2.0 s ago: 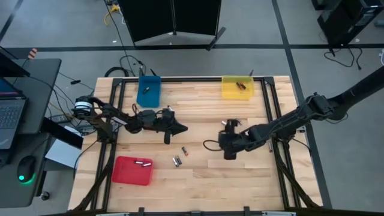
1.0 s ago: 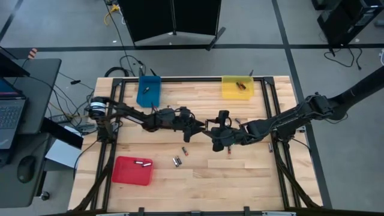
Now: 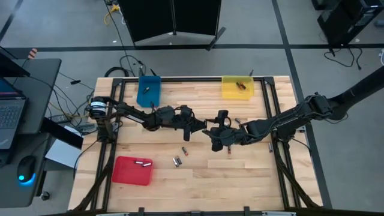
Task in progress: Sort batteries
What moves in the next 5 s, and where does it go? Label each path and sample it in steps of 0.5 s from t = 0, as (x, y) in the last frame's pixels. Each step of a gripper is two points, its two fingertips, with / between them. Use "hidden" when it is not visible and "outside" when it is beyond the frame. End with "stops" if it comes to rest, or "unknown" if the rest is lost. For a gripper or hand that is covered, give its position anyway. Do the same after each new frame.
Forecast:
black battery: (206, 125) (206, 124) (198, 113) hidden hidden hidden hidden hidden hidden hidden hidden
robot's left gripper: (207, 125)/(207, 127) (206, 123)/(206, 124) (190, 109)/(191, 111) (155, 91)/(156, 92) (151, 89)/(152, 90) (150, 94)/(151, 95) (149, 94)/(151, 96) (149, 86)/(151, 88) (155, 93)/(158, 96) (170, 113)/(171, 117) (169, 115)/(169, 118)
robot's right gripper: (204, 130)/(206, 120) (205, 131)/(207, 119) (213, 127)/(215, 121) (213, 126)/(213, 125) (213, 128)/(213, 128) (213, 128)/(213, 128) (212, 124)/(213, 124) (212, 125)/(213, 123) (213, 126)/(213, 125) (212, 128)/(213, 127) (211, 131)/(211, 130)

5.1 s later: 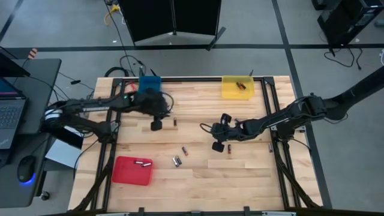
robot's left gripper: (170, 113)/(170, 116) (170, 110)/(169, 112) (172, 107)/(169, 112) (172, 109)/(170, 112) (176, 107)/(176, 109) (166, 123)/(166, 125) (144, 149)/(144, 151) (136, 167)/(136, 169) (137, 167)/(137, 169) (141, 170)/(141, 174) (147, 173)/(147, 178)
robot's right gripper: (211, 132)/(211, 130) (211, 133)/(211, 131) (211, 134)/(211, 132) (211, 134)/(211, 133) (211, 135)/(211, 133) (211, 134)/(211, 133) (211, 134)/(211, 133) (210, 134)/(210, 133) (208, 134)/(208, 134) (205, 138)/(205, 138) (194, 151)/(193, 146)

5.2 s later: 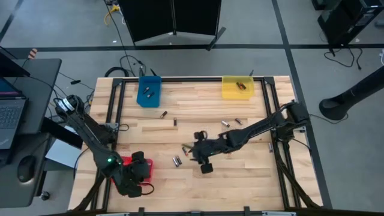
robot's left gripper: (150, 176)/(150, 177) (153, 175)/(153, 175) (153, 175)/(153, 175) (153, 175)/(153, 175) (153, 175)/(153, 175) (154, 173)/(154, 173) (162, 168)/(162, 169) (168, 156)/(168, 156) (179, 141)/(179, 141) (188, 118)/(188, 118) (183, 95)/(184, 96)
robot's right gripper: (190, 160)/(189, 153) (183, 168)/(179, 157) (182, 166)/(176, 154) (181, 166)/(175, 154) (180, 164)/(176, 156) (180, 156)/(177, 148) (196, 107)/(201, 99) (215, 88)/(221, 82) (220, 90)/(225, 85) (205, 94)/(208, 89) (188, 96)/(187, 93)

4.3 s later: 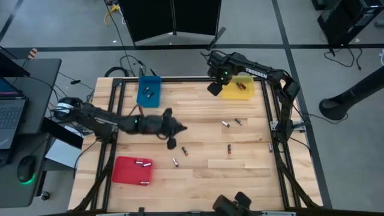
robot's left gripper: (187, 128)/(187, 128) (186, 104)/(186, 105) (184, 96)/(185, 99) (183, 92)/(185, 98) (185, 97)/(186, 99) (183, 96)/(184, 98) (167, 84)/(169, 85) (153, 85)/(154, 86) (152, 90)/(153, 91) (152, 92)/(153, 93) (151, 93)/(153, 95)
robot's right gripper: (215, 91)/(220, 85) (191, 97)/(191, 94) (187, 95)/(185, 91) (185, 96)/(183, 92) (184, 100)/(182, 96) (188, 92)/(185, 86) (204, 85)/(204, 83) (208, 106)/(208, 105) (208, 122)/(208, 121) stops

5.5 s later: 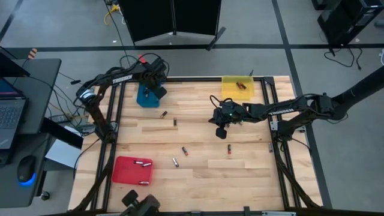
robot's left gripper: (153, 87)/(155, 88) (168, 85)/(169, 86) (175, 103)/(175, 103) (175, 106)/(175, 106) (175, 107)/(175, 108) stops
robot's right gripper: (209, 122)/(209, 122) (212, 123)/(212, 123) (226, 133)/(226, 132) (256, 148)/(258, 140) (263, 156)/(264, 142) (270, 156)/(267, 142) (272, 157)/(269, 143) (274, 154)/(272, 145) (270, 156)/(268, 148) (262, 158)/(260, 149) (244, 149)/(243, 139)

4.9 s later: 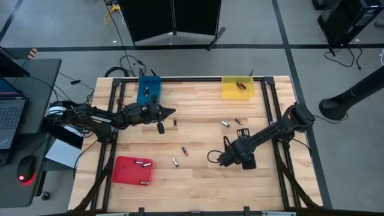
silver battery: hidden hidden (196, 117) (191, 116) (191, 116) (191, 116) (188, 115) (178, 115) (164, 124) (156, 134) hidden
black and copper battery: (227, 148) (230, 146) (233, 145) (236, 142) (240, 140) (245, 136) (251, 133) (258, 130) (262, 127) hidden hidden
robot's left gripper: (176, 110)/(176, 110) (176, 113)/(176, 113) (180, 116)/(181, 117) (187, 115)/(187, 119) (192, 115)/(193, 119) (193, 117)/(193, 118) (191, 115)/(191, 117) (181, 114)/(181, 116) (167, 124)/(167, 126) (155, 145)/(155, 148) (141, 158)/(141, 161)
robot's right gripper: (249, 153)/(247, 143) (221, 130)/(221, 121) (198, 122)/(198, 113) (192, 121)/(192, 112) (191, 121)/(191, 112) (191, 122)/(190, 112) (192, 122)/(193, 113) (193, 123)/(193, 122) (192, 126)/(192, 126) (194, 128)/(194, 128) (194, 128)/(194, 128)

